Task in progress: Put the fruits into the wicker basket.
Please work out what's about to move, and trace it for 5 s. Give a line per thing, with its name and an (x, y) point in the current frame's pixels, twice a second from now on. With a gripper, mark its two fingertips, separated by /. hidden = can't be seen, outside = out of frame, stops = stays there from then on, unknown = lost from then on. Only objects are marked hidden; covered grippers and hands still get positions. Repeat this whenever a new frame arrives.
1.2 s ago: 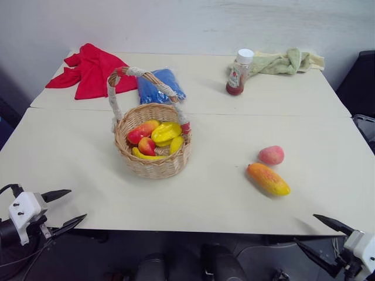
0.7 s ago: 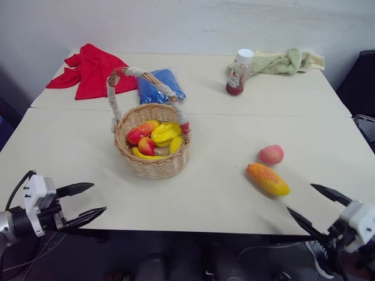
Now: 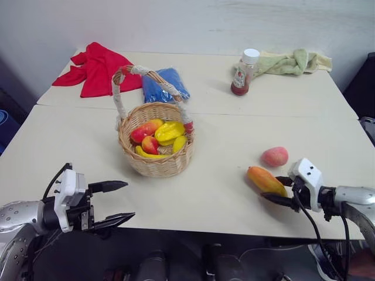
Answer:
orange-yellow papaya: (268, 179) (188, 144) (161, 133) (161, 134) (164, 136) (166, 138) (163, 139) (162, 139) (162, 139) (162, 139) (167, 140)
pink peach: (271, 155) hidden (271, 155) (271, 155) (271, 155) (271, 155) (255, 150) (193, 147) (142, 145) (129, 145) (133, 143)
left gripper: (128, 184)/(135, 213) (111, 184)/(121, 207) (104, 183)/(116, 205) (115, 179)/(126, 202) (129, 173)/(138, 200) (143, 168)/(150, 197) (135, 169)/(144, 198) (119, 173)/(133, 197) (109, 171)/(126, 193) (110, 163)/(128, 186) (112, 161)/(129, 185)
right gripper: (272, 178)/(261, 194) (198, 139)/(187, 162) (157, 121)/(147, 152) (187, 125)/(176, 154) (231, 132)/(219, 157) (276, 139)/(262, 160) (253, 141)/(244, 158) (191, 133)/(183, 155) (167, 129)/(161, 155) (185, 125)/(183, 146) (179, 120)/(178, 130)

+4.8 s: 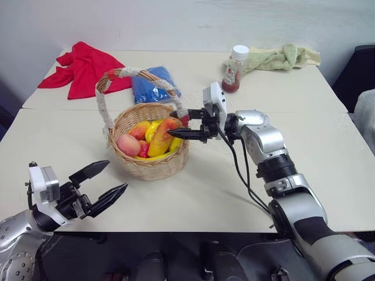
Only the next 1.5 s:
orange-yellow papaya: (162, 139) (200, 131) (265, 119) (295, 124)
pink peach: (129, 145) (167, 126) (236, 103) (269, 104)
wicker basket: (147, 133) (191, 120) (262, 104) (291, 110)
left gripper: (110, 161)/(128, 184) (123, 155)/(137, 178) (141, 144)/(151, 168) (146, 142)/(155, 167)
right gripper: (169, 114)/(166, 132) (220, 115)/(217, 120) (291, 107)/(284, 110) (318, 114)/(308, 117)

